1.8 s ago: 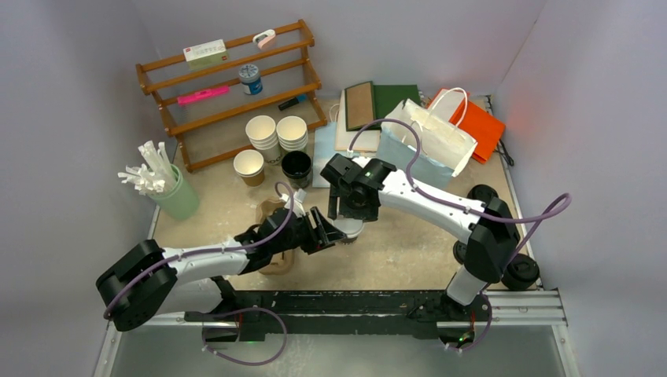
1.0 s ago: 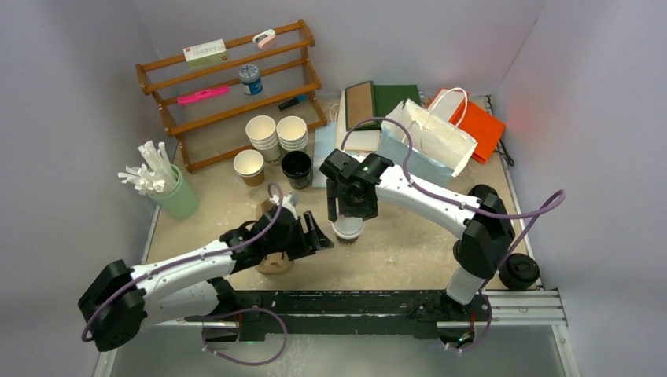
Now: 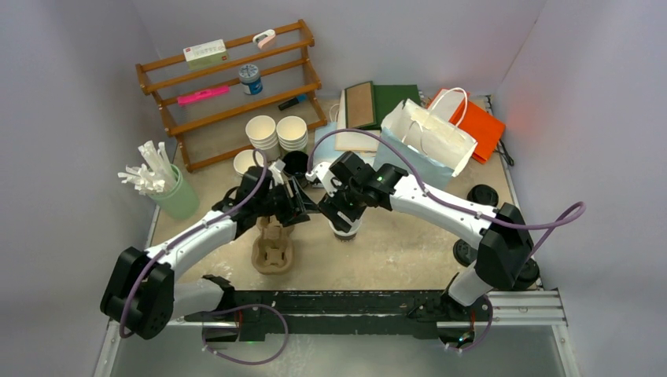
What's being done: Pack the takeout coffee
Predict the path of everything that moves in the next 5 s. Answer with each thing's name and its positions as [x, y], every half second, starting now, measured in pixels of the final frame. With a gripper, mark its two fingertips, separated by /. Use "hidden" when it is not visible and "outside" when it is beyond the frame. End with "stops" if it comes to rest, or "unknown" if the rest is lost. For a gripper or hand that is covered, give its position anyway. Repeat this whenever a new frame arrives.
black coffee cup with white lid: [347, 228] [347, 228] [347, 228] [347, 228] [347, 228] [347, 228] [347, 228] [349, 221] [361, 186] [373, 144] hidden
robot's left gripper: [310, 217]/[320, 210] [319, 213]/[326, 207] [322, 215]/[327, 211] [323, 216]/[329, 212] [325, 217]/[331, 213] [326, 214]/[333, 213] [317, 204]/[333, 200] [299, 184]/[318, 180] [301, 144]/[319, 140] [348, 125]/[365, 123] [377, 116]/[396, 114]
robot's right gripper: [337, 227]/[349, 207] [336, 227]/[348, 207] [337, 227]/[348, 207] [337, 228]/[349, 208] [338, 228]/[350, 209] [338, 228]/[351, 209] [338, 227]/[353, 209] [342, 222]/[360, 207] [352, 183]/[375, 168] [409, 120]/[443, 113] [439, 101]/[473, 102]

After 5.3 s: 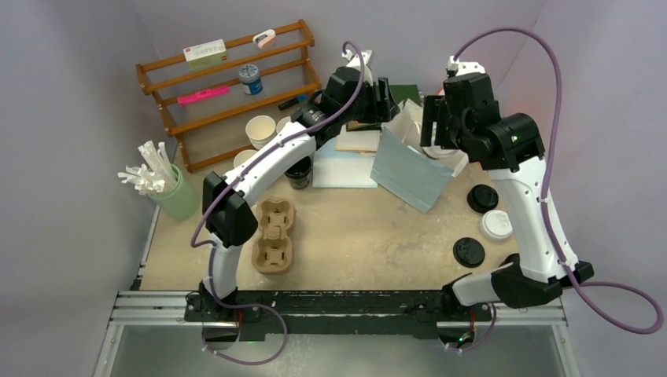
black coffee cup with white lid: [439, 149] [424, 166] [392, 188] [382, 203] [377, 220] hidden [385, 231] [391, 230] [391, 218] [384, 213] [381, 218]
light blue paper bag: [421, 155] [415, 163] [387, 178] [378, 197] [380, 215] [380, 222] [385, 218] [390, 217] [397, 219] [401, 225] [396, 223]
brown cardboard cup carrier: hidden [407, 173] [382, 187] [372, 201] [375, 224] [377, 223] [380, 229] [384, 224] [390, 222] [396, 232] [395, 232]
robot's left gripper: [378, 110]/[398, 110] [386, 122]/[396, 124] [383, 129]/[384, 130] [366, 141]/[367, 141] [370, 164]/[371, 164] [383, 162]/[384, 163] [386, 165]/[387, 165] [387, 160]/[387, 160] [389, 171]/[390, 172] [384, 183]/[385, 183] [380, 179]/[381, 180]
robot's right gripper: [429, 133]/[460, 133] [418, 155]/[448, 157] [388, 174]/[415, 171] [373, 200]/[399, 188] [358, 217]/[382, 201] [364, 228]/[389, 214] [367, 232]/[391, 219] [378, 233]/[403, 221] [378, 215]/[404, 205] [373, 215]/[398, 204] [369, 221]/[393, 210]

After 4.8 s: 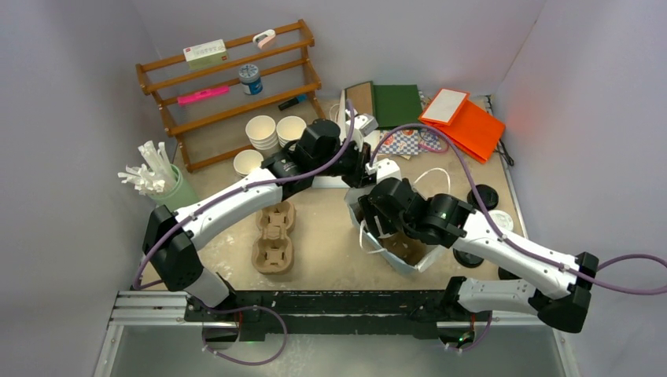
black coffee cup with white lid: [381, 219] [380, 216] [379, 210] [376, 204] [375, 202] hidden hidden hidden hidden [371, 196] [373, 198]
light blue paper bag: [397, 224] [394, 220] [392, 212] [391, 206] [390, 205] stops
brown cardboard cup carrier: [396, 234] [393, 227] [391, 220] hidden hidden hidden hidden hidden hidden [384, 215] [389, 214]
robot's left gripper: [382, 179]/[383, 179] [377, 178]/[378, 178] [373, 173]/[374, 173] [363, 167]/[364, 168] [351, 152]/[360, 156] [347, 165]/[359, 170] [354, 170]/[355, 171] [354, 168]/[355, 169] [354, 169]/[355, 169] [357, 170]/[358, 171] [364, 163]/[364, 164]
robot's right gripper: [371, 222]/[395, 210] [368, 219]/[391, 208] [368, 216]/[390, 206] [363, 213]/[384, 204] [360, 210]/[381, 200] [359, 209]/[379, 199] [356, 206]/[376, 197] [356, 206]/[376, 196] [356, 207]/[382, 194] [361, 199]/[388, 187] [371, 210]/[387, 201]

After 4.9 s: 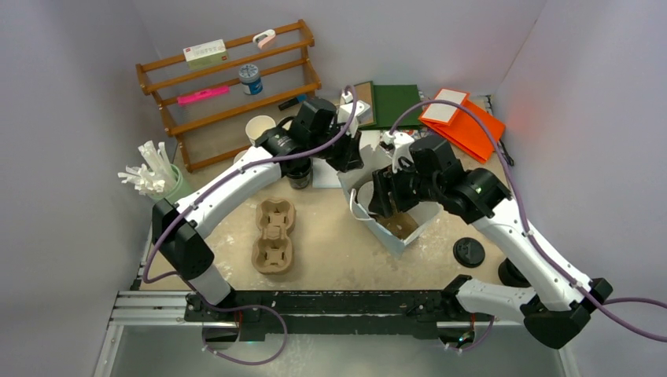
black coffee cup with white lid: [372, 198] [378, 196] [379, 193] [378, 185] [371, 169] [372, 175] [372, 181] [377, 182] [385, 178] [394, 180] [395, 184]
light blue paper bag: [388, 201] [390, 202] [391, 202] [389, 196] [384, 185] [392, 188] [385, 198] [394, 198] [401, 190] [402, 184] [403, 184]
brown cardboard cup carrier: [389, 213] [391, 215] [393, 212] [388, 202] [382, 189] [384, 191] [384, 196] [387, 197] [391, 195] [396, 194] [399, 197]
robot's left gripper: [362, 164]/[363, 165] [369, 164]/[370, 165] [372, 161]/[373, 162] [373, 155]/[374, 156] [371, 145]/[372, 146] [367, 151]/[368, 151] [367, 155]/[368, 156] [377, 158]/[378, 159] [392, 155]/[393, 155] [407, 138]/[413, 143] [388, 115]/[411, 130]
robot's right gripper: [370, 206]/[388, 196] [369, 220]/[382, 212] [375, 217]/[386, 210] [384, 227]/[394, 221] [392, 224]/[406, 219] [402, 196]/[426, 191] [419, 192]/[447, 191] [422, 192]/[439, 190] [433, 179]/[433, 179] [440, 176]/[442, 176] [428, 167]/[466, 167]

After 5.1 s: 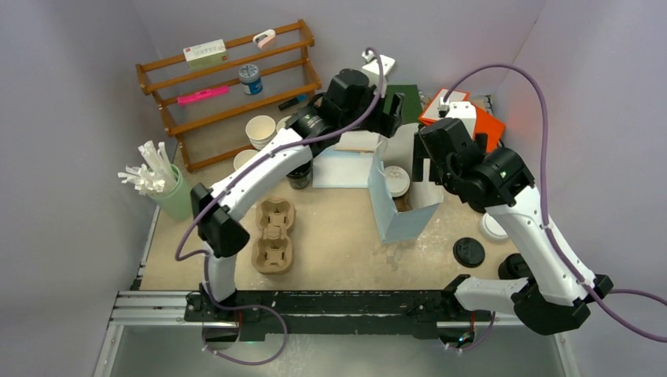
robot's left gripper: [376, 108]/[402, 120] [322, 118]/[351, 124] [285, 158]/[314, 164] [251, 186]/[287, 187] [225, 188]/[261, 183] [226, 182]/[263, 177] [214, 175]/[251, 165] [193, 190]/[224, 175] [195, 197]/[227, 189] [215, 183]/[246, 181] [222, 177]/[253, 178]
robot's right gripper: [423, 166]/[462, 167] [436, 162]/[475, 164] [454, 185]/[490, 189] [434, 189]/[469, 195] [451, 177]/[487, 188] [437, 137]/[474, 145] [462, 90]/[492, 107] [460, 140]/[487, 155] [440, 161]/[467, 167] [433, 170]/[459, 173] [426, 171]/[452, 173]

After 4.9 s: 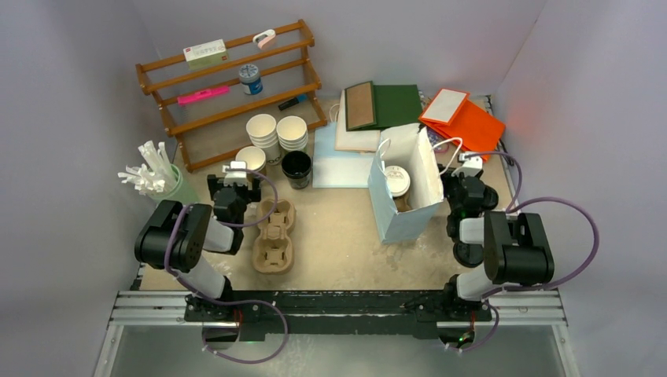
stack of brown paper cups: [251, 165] [251, 164] [251, 164] [247, 169] [237, 183] [227, 200] [229, 208] [233, 212] [237, 219] stops
white wrapped straw: [169, 171] [169, 171] [169, 171] [169, 171] [169, 171] hidden hidden hidden hidden hidden [227, 82]
robot's left gripper: [222, 178]/[252, 179] [223, 175]/[253, 176] [223, 175]/[253, 176] [215, 155]/[248, 151] [182, 158]/[210, 146] [146, 155]/[163, 144] [152, 151]/[166, 143] [153, 145]/[167, 139] [159, 141]/[162, 140] [145, 111]/[146, 110] [180, 62]/[181, 61]

